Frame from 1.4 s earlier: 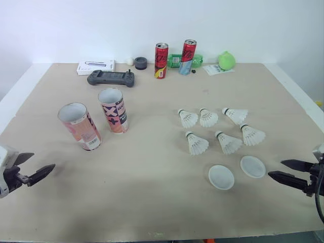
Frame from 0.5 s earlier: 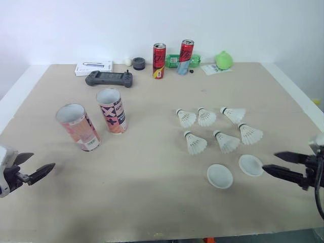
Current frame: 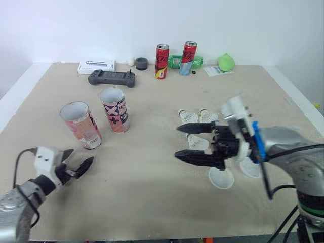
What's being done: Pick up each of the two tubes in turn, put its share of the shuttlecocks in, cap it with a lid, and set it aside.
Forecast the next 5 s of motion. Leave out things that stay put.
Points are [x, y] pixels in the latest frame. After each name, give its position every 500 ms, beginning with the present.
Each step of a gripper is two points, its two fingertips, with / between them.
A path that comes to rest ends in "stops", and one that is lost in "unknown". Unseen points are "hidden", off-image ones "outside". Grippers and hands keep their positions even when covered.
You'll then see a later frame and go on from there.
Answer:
pink tube with barcode label: [81, 127] [80, 126] [80, 125] [79, 125] [81, 130] [83, 128] [90, 133] [98, 138] [104, 138] [109, 136] [112, 133]
white shuttlecock: [196, 143] [195, 143] [194, 142] [193, 142] [193, 142] [193, 142] [188, 140] [183, 138] [140, 135] [121, 134] hidden
left gripper: [74, 149]/[94, 157] [75, 145]/[95, 151] [75, 140]/[97, 144] [76, 136]/[99, 138] [70, 138]/[92, 142] [69, 133]/[93, 140] [76, 131]/[92, 143] [83, 130]/[91, 146] [89, 129]/[97, 145] [92, 129]/[101, 144] [96, 129]/[104, 143]
right gripper: [177, 129]/[175, 155] [176, 132]/[171, 156] [176, 135]/[168, 157] [176, 138]/[165, 158] [185, 146]/[167, 157] [194, 148]/[176, 160] [188, 145]/[177, 152] [181, 143]/[178, 144] [143, 141]/[140, 143] [127, 127]/[117, 145] [176, 123]/[159, 132]

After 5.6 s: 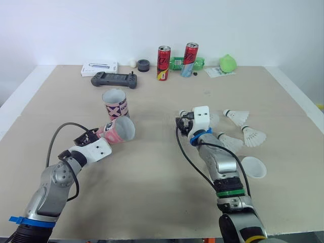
pink tube with barcode label: [114, 132] [115, 131] [117, 131] [121, 130] [126, 131] [130, 131] [134, 132] [135, 131] stops
white shuttlecock: [189, 119] [174, 113] [136, 126] [130, 128] [133, 129] [137, 130] [141, 131] [142, 130] [141, 129] hidden hidden
white shuttlecock: [230, 143] [230, 143] [230, 143] [233, 145] [232, 144] [231, 143] [230, 141] [200, 121] [153, 126] [143, 128] hidden
left gripper: [98, 128]/[107, 142] [100, 128]/[108, 141] [102, 128]/[111, 141] [106, 127]/[114, 140] [110, 128]/[118, 141] [115, 128]/[123, 142] [119, 129]/[127, 142] stops
right gripper: [185, 119]/[177, 120] [172, 116]/[169, 117] [138, 131]/[135, 134] [176, 116]/[160, 128] [197, 123]/[183, 132] [214, 135]/[205, 140] [227, 144]/[223, 145] [200, 128]/[197, 130] [157, 132]/[154, 135] [153, 108]/[151, 126] [138, 128]/[138, 131]

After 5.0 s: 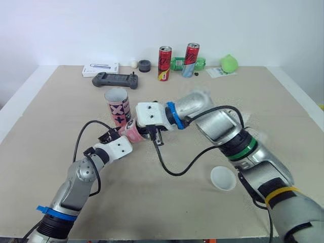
pink tube with barcode label: [136, 130] [136, 130] [138, 130] [154, 124] [166, 136] [167, 135] [168, 134] stops
white shuttlecock: hidden [143, 128] [144, 128] [154, 112] [166, 125] [167, 125] [168, 125] hidden hidden hidden hidden
white round lid: [224, 179] [224, 179] [224, 179] [222, 178] [221, 176] [195, 142] [170, 107] [170, 113] [169, 118] stops
left gripper: [120, 127]/[129, 141] [120, 127]/[129, 141] [122, 131]/[132, 144] [143, 133]/[166, 144] [157, 146]/[175, 158] [157, 145]/[175, 156] [157, 143]/[175, 153] stops
right gripper: [138, 128]/[138, 131] [137, 127]/[137, 130] [150, 124]/[149, 128] [214, 148]/[216, 172] [214, 160]/[214, 174] [189, 126]/[189, 136] [164, 92]/[164, 97] [164, 100]/[163, 105] [163, 107]/[163, 112] stops

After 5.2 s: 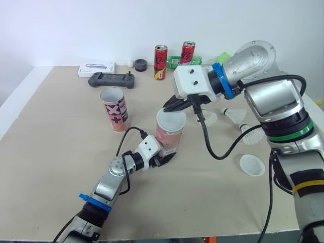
right gripper: [163, 106]/[164, 111] [162, 109]/[163, 113] [156, 103]/[160, 120] [158, 105]/[162, 121] [165, 115]/[165, 118] [158, 120]/[159, 123] [157, 120]/[158, 124] [157, 121]/[158, 126] [155, 123]/[157, 127] [162, 116]/[163, 120] [169, 109]/[170, 116]

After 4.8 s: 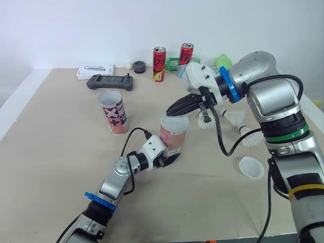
pink tube with barcode label: [174, 135] [175, 136] [176, 137] [173, 139] [174, 138] [175, 137] [176, 138] [175, 138] [173, 138] [199, 138] [264, 139]
white round lid: [175, 121] [177, 123] [178, 125] [176, 127] [179, 126] [182, 124] [182, 125] [180, 125] [178, 125] [176, 125] hidden
left gripper: [163, 142]/[181, 153] [163, 142]/[180, 157] [163, 141]/[180, 160] [160, 141]/[170, 161] [160, 141]/[169, 161] [159, 141]/[168, 161] [157, 145]/[165, 165] [156, 146]/[163, 166] [155, 145]/[163, 165] [163, 143]/[172, 164] [185, 137]/[196, 160]
right gripper: [166, 112]/[167, 115] [174, 106]/[175, 116] [183, 100]/[183, 117] [192, 114]/[187, 134] [183, 128]/[173, 147] [175, 143]/[160, 161] [176, 145]/[161, 164] [176, 145]/[162, 164] [175, 144]/[162, 162] [200, 143]/[186, 158] [262, 142]/[247, 151]

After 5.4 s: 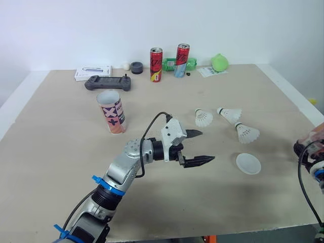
pink tube with barcode label: [316, 140] [314, 145] [311, 147] [310, 140] [312, 153] [310, 150] [310, 150] [310, 149] [309, 148] stops
pink tube with navy X pattern: [112, 112] [113, 112] [113, 112] [109, 112] [115, 110] [115, 110] [115, 110] [114, 110] [112, 109] [114, 108] [119, 107]
white shuttlecock: [205, 119] [205, 119] [205, 119] [200, 116] [208, 118] [207, 118] [207, 118] [207, 117] [207, 116] [193, 107] [173, 95]
left gripper: [203, 133]/[215, 157] [204, 131]/[217, 155] [196, 131]/[210, 153] [149, 133]/[166, 148] [105, 135]/[128, 137] [108, 126]/[131, 128] [109, 123]/[129, 126] [107, 122]/[126, 125] [104, 121]/[123, 124] [103, 117]/[122, 124] [104, 112]/[121, 123]
right gripper: [312, 140]/[295, 145] [311, 147]/[290, 154] [307, 167]/[281, 167] [232, 134]/[216, 150] [186, 127]/[174, 146] [186, 125]/[174, 144] [186, 125]/[173, 144] [192, 123]/[178, 137] [202, 119]/[185, 127] [192, 111]/[180, 114] [172, 101]/[169, 102]

